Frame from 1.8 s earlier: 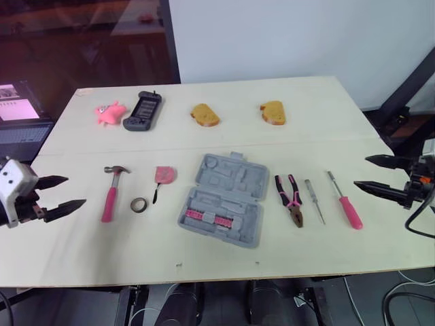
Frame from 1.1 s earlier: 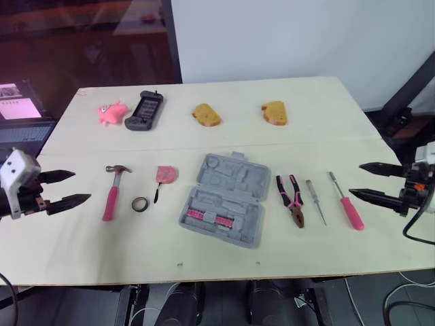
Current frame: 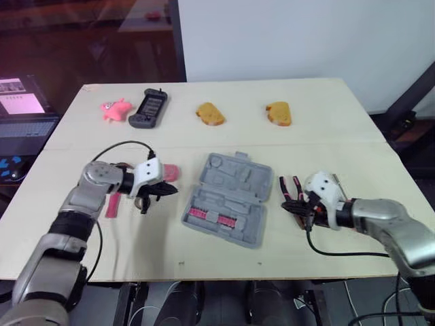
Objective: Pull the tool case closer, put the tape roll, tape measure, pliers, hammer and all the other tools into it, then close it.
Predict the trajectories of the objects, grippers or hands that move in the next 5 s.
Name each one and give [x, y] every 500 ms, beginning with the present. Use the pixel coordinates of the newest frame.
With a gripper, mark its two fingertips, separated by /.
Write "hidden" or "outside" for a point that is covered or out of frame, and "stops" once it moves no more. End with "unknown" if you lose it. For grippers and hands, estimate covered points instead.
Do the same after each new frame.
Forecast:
grey tool case: [228, 200] [226, 200] [226, 200] [223, 203] [220, 206] [218, 210] [217, 217] [217, 225] [218, 233] [219, 240] [219, 245]
left gripper: [177, 190]/[178, 192] [182, 182]/[184, 184] [194, 183]/[196, 185] [192, 190]/[193, 192] [189, 197]/[190, 198] [186, 205]/[186, 207] [184, 212]/[185, 213] [184, 219]/[184, 220] [184, 226]/[184, 228] [184, 233]/[185, 234] [183, 238]/[184, 239]
right gripper: [282, 204]/[281, 206] [269, 203]/[268, 204] [262, 202]/[262, 203] [256, 202]/[256, 204] [250, 203]/[249, 204] [248, 205]/[248, 207] [248, 212]/[247, 214] [248, 219]/[248, 220] [250, 226]/[249, 227] [251, 232]/[251, 233] [251, 236]/[251, 237]

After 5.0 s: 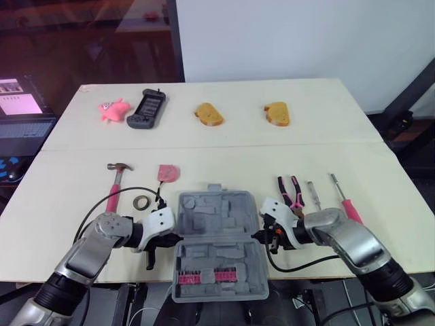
left gripper: [183, 238]/[184, 239] [184, 238]/[184, 240] [150, 222]/[151, 224] [105, 210]/[115, 218] [61, 199]/[80, 213] [74, 176]/[90, 199] [145, 162]/[148, 192] [122, 195]/[133, 223] [120, 193]/[127, 222] [118, 192]/[122, 221] [120, 191]/[120, 220]
right gripper: [251, 236]/[251, 237] [252, 237]/[251, 238] [277, 223]/[276, 225] [309, 210]/[303, 219] [341, 197]/[330, 213] [348, 188]/[336, 212] [315, 196]/[305, 229] [288, 185]/[284, 219] [276, 182]/[273, 216] [263, 178]/[262, 213] [253, 175]/[254, 211]

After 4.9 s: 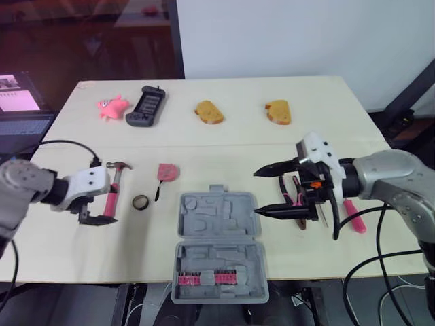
black tape roll: [140, 202] [140, 202] [140, 202] [139, 202] [152, 201] [175, 196] [182, 200] [189, 204] stops
left gripper: [117, 190]/[118, 221] [132, 193]/[131, 219] [140, 198]/[139, 222] [140, 203]/[140, 215] [152, 203]/[153, 207] [175, 200]/[175, 204] [182, 203]/[183, 208] [190, 206]/[191, 211] [190, 205]/[191, 210] [189, 195]/[190, 203] [189, 187]/[192, 201]
right gripper: [253, 175]/[254, 211] [255, 175]/[254, 211] [256, 175]/[253, 211] [256, 176]/[253, 211] [257, 177]/[253, 212] [257, 178]/[252, 213] [260, 181]/[254, 215] [262, 185]/[256, 218] [263, 185]/[257, 217] [263, 184]/[257, 216] [262, 180]/[257, 212]

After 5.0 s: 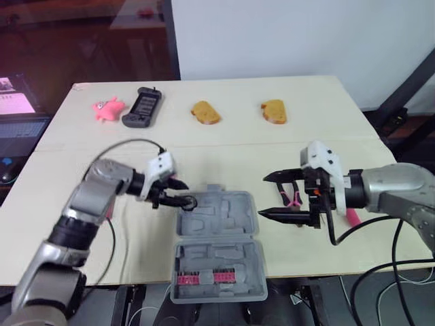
left gripper: [189, 188]/[192, 202] [191, 189]/[194, 199] [195, 193]/[197, 201] [182, 183]/[186, 194] [113, 177]/[127, 195] [69, 187]/[90, 208] [95, 185]/[117, 204] [122, 184]/[144, 200] [142, 182]/[164, 195] [154, 181]/[175, 188] [163, 181]/[175, 183]
right gripper: [262, 179]/[257, 212] [263, 179]/[259, 213] [264, 179]/[260, 213] [277, 180]/[272, 213] [328, 183]/[316, 209] [354, 180]/[338, 203] [323, 175]/[310, 200] [291, 170]/[282, 198] [271, 167]/[264, 197] [265, 167]/[259, 197] [261, 168]/[256, 198]

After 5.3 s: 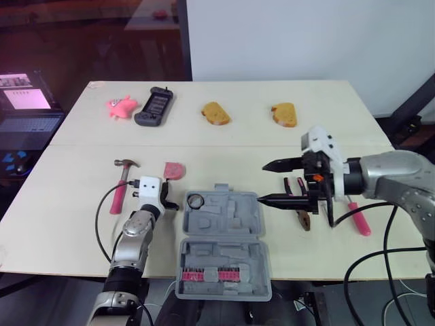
pink tape measure: [174, 171] [167, 181] [158, 211] [144, 236] [143, 242] [143, 242] [142, 243] stops
left gripper: [165, 181]/[168, 182] [160, 194]/[163, 195] [147, 227]/[150, 228] [135, 255]/[139, 257] [127, 253]/[141, 259] [109, 221]/[126, 249] [119, 224]/[129, 253] [130, 228]/[131, 258] [138, 230]/[134, 262] [139, 231]/[137, 260] [141, 231]/[140, 258]
right gripper: [262, 168]/[256, 199] [263, 170]/[258, 201] [260, 178]/[259, 211] [250, 181]/[250, 215] [249, 175]/[248, 208] [249, 179]/[250, 214] [251, 179]/[251, 215] [253, 179]/[253, 216] [255, 179]/[254, 216] [256, 177]/[255, 214] [257, 176]/[257, 212]

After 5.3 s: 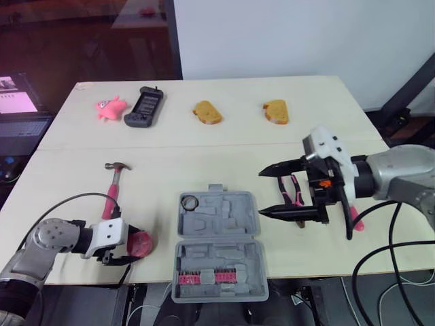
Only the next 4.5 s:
pink tape measure: [139, 244] [162, 228] [184, 212] [198, 202] [205, 204] [230, 211] [255, 219] [273, 232] [275, 243] [277, 242]
left gripper: [141, 231]/[141, 257] [163, 213]/[164, 241] [184, 196]/[186, 226] [199, 186]/[200, 217] [198, 188]/[197, 220] [178, 192]/[177, 227] [158, 196]/[157, 235] [153, 216]/[156, 261] [159, 219]/[160, 266] [150, 210]/[152, 253]
right gripper: [258, 175]/[258, 211] [232, 179]/[234, 205] [207, 183]/[211, 200] [194, 190]/[199, 198] [205, 200]/[207, 203] [232, 209]/[235, 212] [260, 217]/[262, 220] [276, 232]/[279, 234] [277, 243]/[280, 246] [287, 231]/[292, 234]

